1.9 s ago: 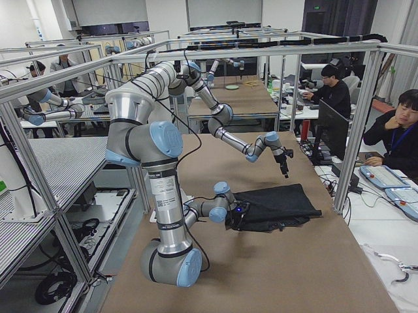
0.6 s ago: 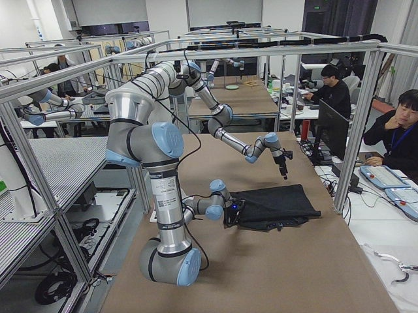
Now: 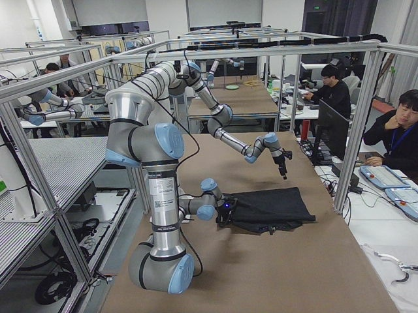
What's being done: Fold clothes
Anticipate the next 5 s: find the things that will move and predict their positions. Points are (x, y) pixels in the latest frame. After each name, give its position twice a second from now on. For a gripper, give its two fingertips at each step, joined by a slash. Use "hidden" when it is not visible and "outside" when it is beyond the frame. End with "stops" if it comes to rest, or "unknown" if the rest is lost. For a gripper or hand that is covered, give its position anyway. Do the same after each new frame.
left gripper: (222, 226)/(223, 225) (216, 228)/(217, 227) (218, 231)/(220, 227) (225, 229)/(227, 225) (235, 225)/(237, 222) (242, 222)/(245, 220) (243, 221)/(245, 219) (245, 223)/(247, 222) (247, 226)/(249, 225) (245, 225)/(247, 224) (244, 223)/(246, 222)

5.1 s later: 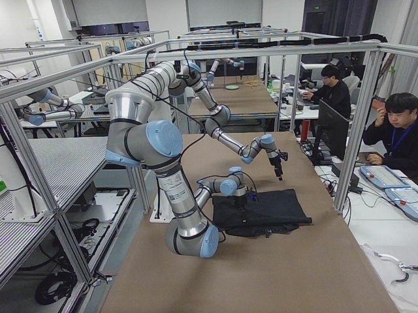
left gripper: (244, 222)/(246, 222) (251, 232)/(253, 231) (255, 239)/(257, 239) (249, 237)/(251, 237) (240, 231)/(242, 230) (234, 229)/(236, 228) (229, 229)/(231, 228) (224, 229)/(226, 228) (231, 229)/(233, 228) (244, 228)/(246, 227) (252, 232)/(254, 231)

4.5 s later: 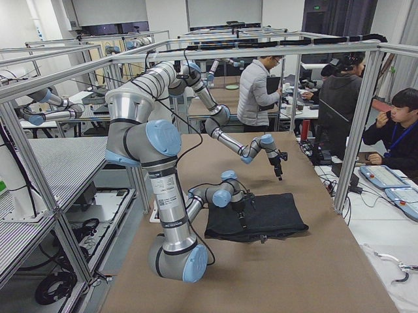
left gripper: (244, 228)/(246, 227) (252, 232)/(254, 231) (260, 236)/(261, 235) (267, 240)/(269, 239) (256, 229)/(259, 227) (244, 216)/(247, 214) (237, 213)/(240, 210) stops
right gripper: (280, 181)/(281, 180) (280, 181)/(281, 180) (280, 181)/(281, 180) (280, 181)/(281, 180) (277, 180)/(279, 179) (274, 179)/(276, 177) (256, 178)/(258, 177) (241, 184)/(243, 182) (225, 190)/(227, 189) (216, 194)/(217, 193) (211, 196)/(213, 194)

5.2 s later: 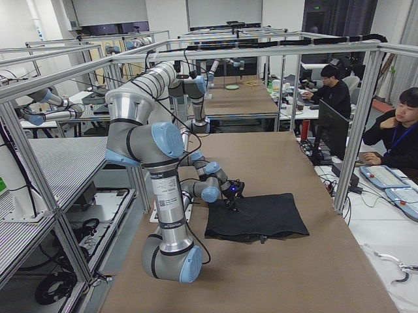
left gripper: (234, 212)/(237, 209) (234, 212)/(237, 209) (234, 212)/(237, 209) (234, 214)/(236, 211) (227, 223)/(230, 219) (219, 231)/(222, 228) (213, 239)/(217, 235) (212, 243)/(216, 238) (213, 242)/(216, 238) (215, 239)/(217, 236) (217, 236)/(218, 234)

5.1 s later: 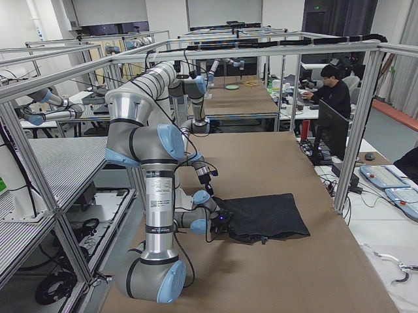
black garment: (257, 218) (258, 216) (254, 215) (254, 215) (259, 218) (263, 219) (265, 220) stops
left gripper: (217, 235)/(218, 234) (214, 225)/(215, 224) (218, 216)/(219, 214) (228, 213)/(230, 211) (248, 220)/(249, 218) (262, 225)/(263, 223) (259, 223)/(260, 222) (256, 221)/(258, 220) (262, 221)/(264, 220) (269, 222)/(271, 221) (276, 222)/(278, 221)
right gripper: (213, 198)/(214, 198) (210, 189)/(211, 189) (219, 179)/(221, 178) (232, 174)/(233, 174) (249, 180)/(251, 179) (263, 185)/(264, 184) (267, 187)/(268, 186) (271, 190)/(273, 188) stops

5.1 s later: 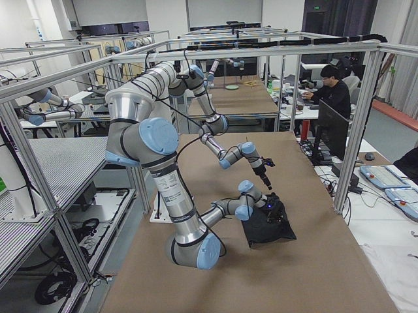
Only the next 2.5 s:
black garment: (267, 222) (274, 224) stops
left gripper: (278, 222)/(279, 221) (295, 225)/(297, 223) (302, 244)/(306, 241) (303, 274)/(307, 271) (304, 304)/(308, 300) outside
right gripper: (270, 190)/(272, 188) (269, 188)/(271, 187) (267, 178)/(269, 177) (264, 162)/(267, 160) (261, 145)/(264, 144) (251, 122)/(254, 121)

